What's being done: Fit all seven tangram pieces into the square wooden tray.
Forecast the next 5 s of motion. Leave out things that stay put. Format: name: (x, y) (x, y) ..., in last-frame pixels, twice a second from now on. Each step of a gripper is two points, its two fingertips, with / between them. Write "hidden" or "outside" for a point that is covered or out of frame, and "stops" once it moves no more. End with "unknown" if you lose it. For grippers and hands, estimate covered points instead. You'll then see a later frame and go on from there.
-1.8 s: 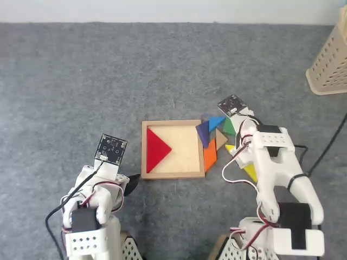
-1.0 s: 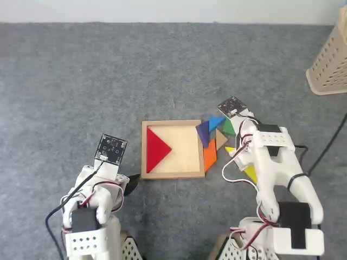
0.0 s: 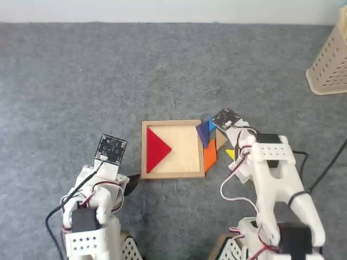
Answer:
large yellow triangle: (248, 163) (249, 158) (250, 153) (252, 149) (251, 149) (251, 150) (252, 154) (252, 155) (250, 153) (248, 152) (247, 152)
right gripper: (260, 149)/(242, 165) (261, 146)/(243, 161) (261, 143)/(245, 157) (262, 141)/(246, 154) (261, 141)/(245, 154) (259, 142)/(243, 154) (261, 146)/(244, 155) (262, 148)/(244, 154) (260, 147)/(243, 154) (259, 146)/(242, 154) (258, 141)/(240, 151)

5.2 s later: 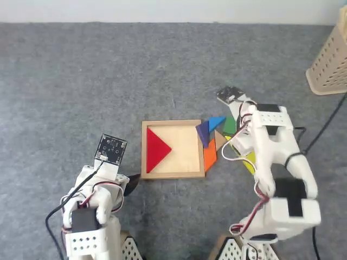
large yellow triangle: (246, 152) (246, 151) (246, 161) (247, 170) (247, 178) (247, 161) (220, 153) (199, 149) (188, 146) (187, 142) (192, 137)
right gripper: (258, 138)/(240, 149) (256, 139)/(239, 151) (254, 145)/(239, 157) (252, 151)/(239, 162) (250, 155)/(239, 165) (249, 142)/(236, 149) (222, 135)/(209, 142) (200, 132)/(188, 140) (187, 131)/(176, 141) (186, 128)/(176, 138) (192, 122)/(180, 131)

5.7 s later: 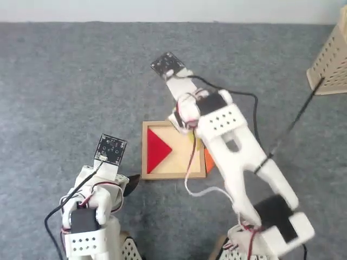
large yellow triangle: (198, 129) (188, 135) (178, 140) (168, 145) (171, 152) (174, 149) (178, 146) (180, 144) (182, 148) stops
right gripper: (200, 114)/(187, 122) (194, 123)/(181, 128) (188, 132)/(174, 135) (182, 141)/(168, 141) (184, 146)/(170, 147) (186, 142)/(172, 143) (188, 138)/(174, 138) (190, 135)/(176, 136) (193, 138)/(177, 142) (191, 143)/(175, 150) (188, 149)/(172, 158)

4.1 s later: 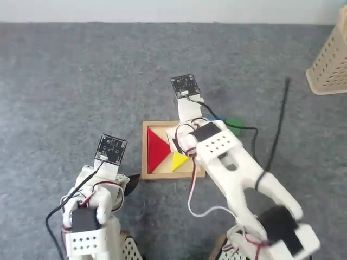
large yellow triangle: (182, 149) (182, 149) (182, 150) (182, 150) (183, 151) (183, 151) (183, 151) (183, 152) (182, 152) (181, 154) (182, 158)
right gripper: (193, 139)/(177, 143) (191, 144)/(174, 151) (188, 150)/(172, 160) (186, 155)/(170, 166) (188, 153)/(171, 162) (190, 150)/(173, 159) (192, 143)/(175, 153) (194, 136)/(178, 147) (190, 139)/(178, 152) (181, 147)/(176, 165) (182, 147)/(178, 164)

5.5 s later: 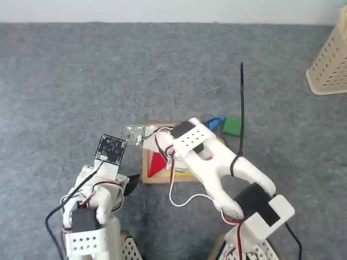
large yellow triangle: (185, 167) (184, 168) (176, 163) (179, 163) (176, 163) (178, 161) (184, 157) (185, 155) stops
large red triangle: (159, 158) (159, 159) (157, 154) (163, 152) (159, 153) stops
right gripper: (185, 147)/(182, 162) (184, 149)/(180, 163) (178, 149)/(171, 162) (181, 146)/(172, 159) (174, 150)/(165, 161) (177, 153)/(170, 165) (180, 155)/(179, 170) (182, 153)/(178, 167) (183, 150)/(178, 165) (183, 152)/(180, 167) (181, 154)/(178, 168)

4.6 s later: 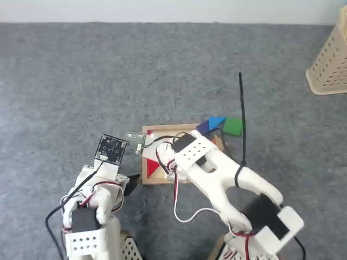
large yellow triangle: (187, 154) (184, 154) (187, 155) (194, 155) (196, 149) (197, 145) (197, 145) (197, 142) stops
square wooden tray: (173, 154) (173, 154) (179, 157) (188, 156) stops
large red triangle: (157, 154) (157, 154) (162, 153) (170, 148) (173, 147) stops
small tan triangle: (220, 144) (220, 144) (226, 146) (233, 146) hidden hidden hidden hidden hidden hidden hidden
purple triangle: (204, 132) (204, 132) (217, 132) (221, 133) hidden hidden hidden hidden hidden hidden hidden
orange parallelogram: (210, 155) (210, 155) (216, 159) hidden hidden (230, 168) hidden hidden (230, 168) hidden hidden
right gripper: (183, 153)/(180, 167) (181, 154)/(178, 168) (181, 155)/(178, 169) (189, 147)/(182, 161) (191, 131)/(182, 144) (195, 118)/(183, 129) (201, 123)/(189, 133) (204, 133)/(191, 141) (209, 134)/(196, 140) (215, 144)/(201, 148) (216, 152)/(201, 154)

